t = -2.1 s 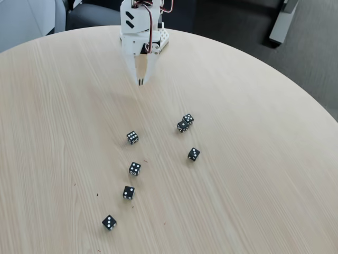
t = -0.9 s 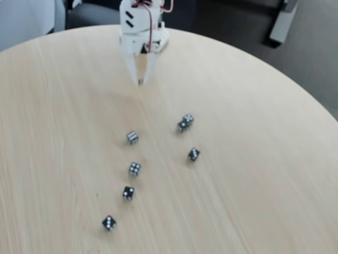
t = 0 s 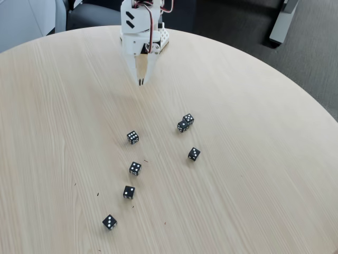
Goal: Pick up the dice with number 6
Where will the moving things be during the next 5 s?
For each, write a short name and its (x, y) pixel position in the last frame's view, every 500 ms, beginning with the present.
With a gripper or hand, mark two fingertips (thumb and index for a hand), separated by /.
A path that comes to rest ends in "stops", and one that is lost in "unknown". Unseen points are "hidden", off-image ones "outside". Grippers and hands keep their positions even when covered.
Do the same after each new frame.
black die with six on top: (133, 138) (133, 138) (133, 138) (133, 138) (133, 138) (133, 138) (133, 138) (133, 138) (133, 138) (132, 137) (125, 137)
white robot gripper: (139, 85)/(143, 85) (139, 85)/(143, 85) (138, 98)/(144, 101) (137, 111)/(146, 116) (120, 112)/(137, 122) (110, 112)/(129, 122) (116, 115)/(138, 121) (116, 127)/(140, 132) (112, 136)/(139, 140) (115, 136)/(139, 140) (115, 137)/(132, 140)
human hand: outside outside outside (327, 251)/(306, 253) (324, 239)/(302, 245) (318, 247)/(298, 252) (312, 247)/(293, 253) (304, 235)/(283, 250) (305, 242)/(285, 253) (307, 248)/(289, 253) (307, 249)/(290, 253)

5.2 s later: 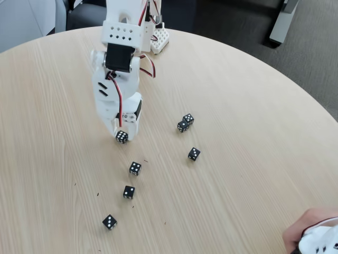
black die with six on top: (122, 137) (118, 126) (120, 63) (126, 61) (132, 78) (134, 81) (133, 81) (132, 81) (133, 81) (145, 81) (145, 81)
white robot gripper: (116, 138)/(129, 140) (113, 125)/(125, 129) (113, 64)/(128, 68) (119, 62)/(134, 65) (126, 78)/(139, 80) (127, 81)/(140, 83) (127, 81)/(140, 83) (126, 81)/(139, 83) (127, 81)/(140, 83) (139, 83)/(153, 84) (139, 83)/(152, 84)

